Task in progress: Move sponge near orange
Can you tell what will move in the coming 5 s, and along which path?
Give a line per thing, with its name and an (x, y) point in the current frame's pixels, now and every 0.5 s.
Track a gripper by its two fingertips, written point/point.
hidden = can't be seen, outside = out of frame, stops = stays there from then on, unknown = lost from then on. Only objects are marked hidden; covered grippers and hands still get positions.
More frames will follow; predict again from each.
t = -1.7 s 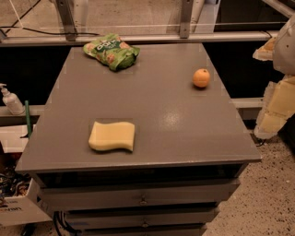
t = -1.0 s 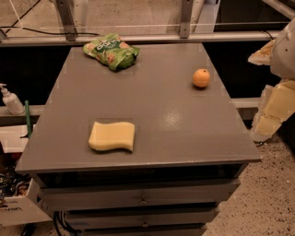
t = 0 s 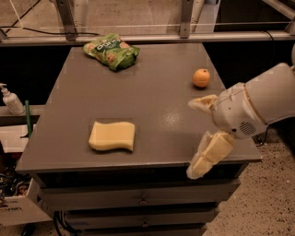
yellow sponge: (112, 137) (112, 137) (112, 137) (112, 137) (112, 137) (112, 137) (112, 137) (114, 137) (122, 129) (134, 120) (146, 115)
robot gripper: (189, 104)/(191, 176) (183, 102)/(185, 175) (165, 106)/(160, 176) (141, 111)/(126, 177) (124, 114)/(108, 164) (113, 118)/(103, 144) (111, 127)/(108, 136) (113, 132)/(113, 135) (122, 125)/(113, 148) (133, 116)/(114, 162) (143, 110)/(120, 171)

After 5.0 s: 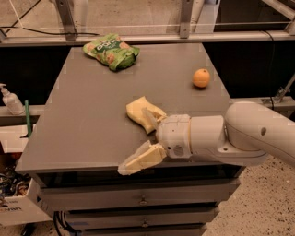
yellow sponge: (146, 115) (146, 115) (147, 115) (147, 115) (148, 115) (149, 115) (149, 115) (145, 116) (139, 118) (140, 120) (158, 116)
robot gripper: (143, 110)/(120, 171) (151, 104)/(127, 166) (159, 99)/(133, 161) (161, 105)/(135, 162) (167, 106)/(140, 159) (172, 106)/(143, 155) (171, 103)/(142, 150) (160, 109)/(140, 139) (154, 115)/(143, 132) (154, 118)/(147, 130) (172, 116)/(165, 127)

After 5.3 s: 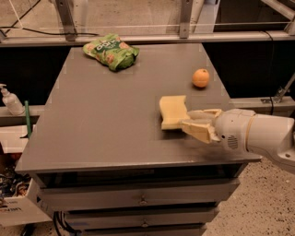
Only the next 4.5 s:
yellow sponge: (174, 112) (196, 112) (208, 111) (212, 105) (210, 100) (207, 99) (206, 100) stops
robot gripper: (188, 113)/(181, 124) (209, 113)/(202, 122) (222, 112)/(215, 120) (225, 106)/(218, 114) (223, 100)/(216, 107) (220, 99)/(213, 106) (220, 100)/(213, 107) (224, 99)/(211, 111) (233, 96)/(204, 120) (243, 99)/(209, 129)

